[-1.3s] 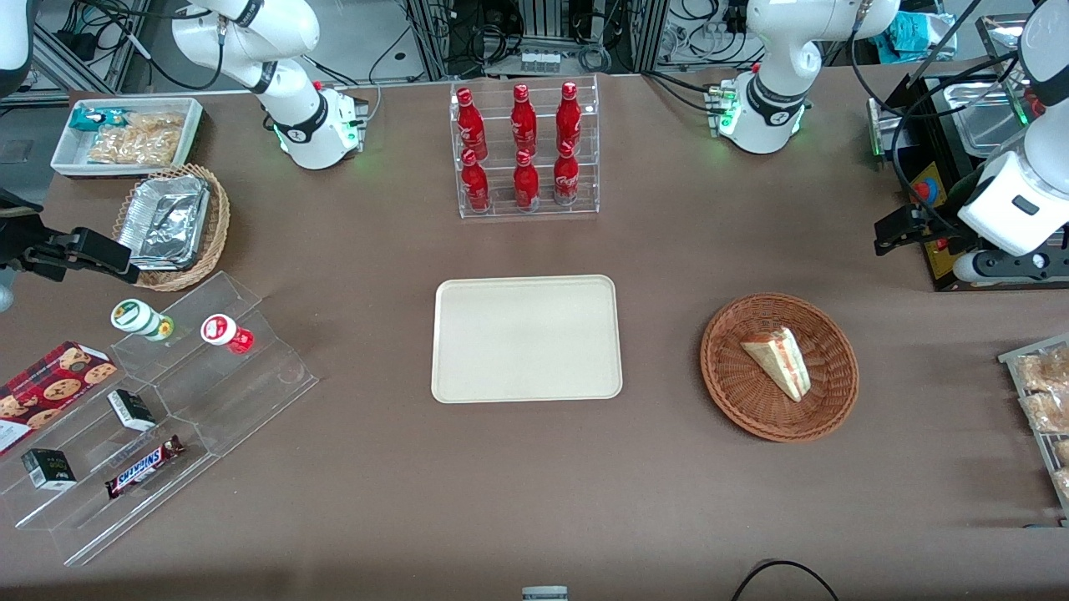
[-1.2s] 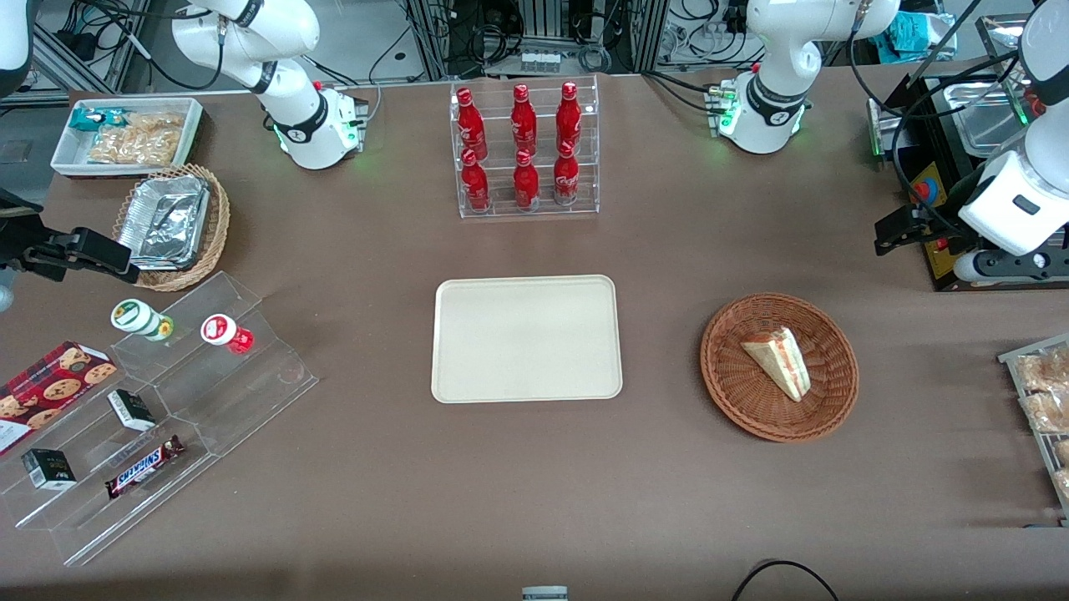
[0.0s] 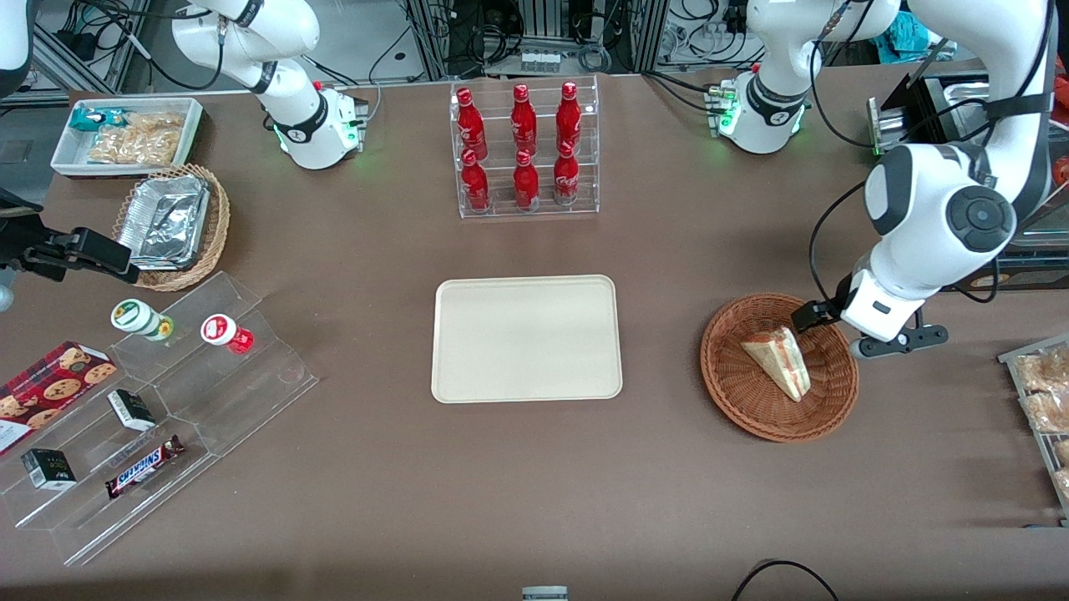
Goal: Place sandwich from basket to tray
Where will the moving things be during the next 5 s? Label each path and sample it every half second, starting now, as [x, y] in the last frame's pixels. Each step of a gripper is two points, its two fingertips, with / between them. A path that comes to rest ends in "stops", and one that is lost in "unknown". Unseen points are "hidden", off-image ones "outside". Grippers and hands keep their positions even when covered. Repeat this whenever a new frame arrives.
wrapped triangular sandwich: [780, 361] [780, 361] [780, 361] [780, 361] [763, 355] [703, 345] [596, 340] [540, 337] [524, 339] stops
gripper: [800, 329]/[848, 319] [780, 343]/[815, 317] [769, 356]/[797, 325] [768, 359]/[784, 337] [774, 342]/[780, 336] [707, 334]/[715, 330] [588, 324]/[596, 322] [533, 319]/[540, 318] [517, 322]/[534, 319] [496, 314]/[542, 306] [552, 310]/[599, 291]

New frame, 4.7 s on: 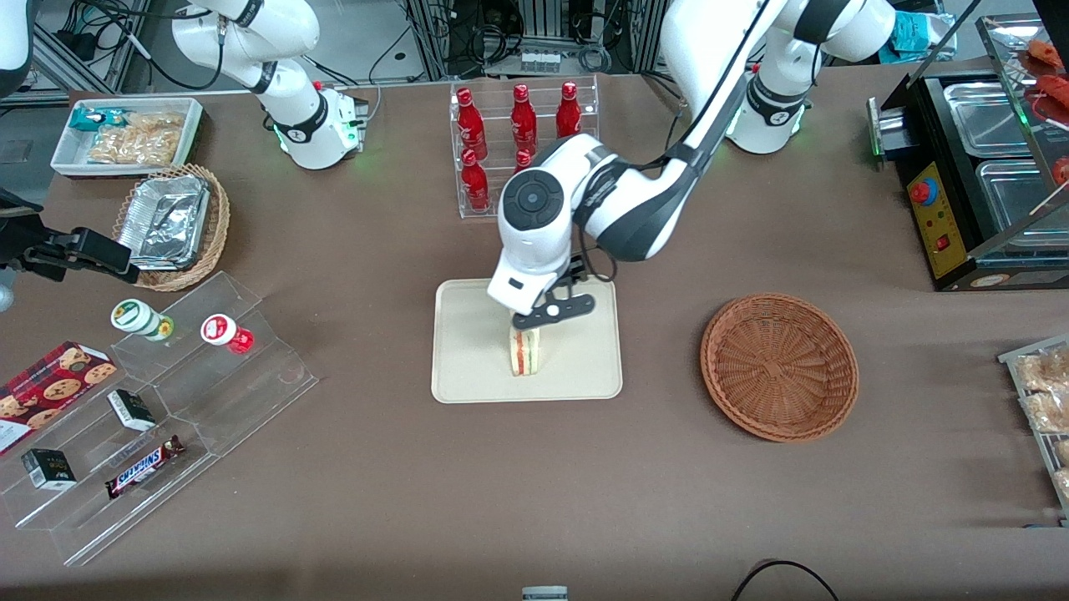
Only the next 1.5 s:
gripper: [518, 301]/[566, 288] [595, 318]/[642, 300] [682, 319]/[734, 304] [773, 283]/[829, 275]

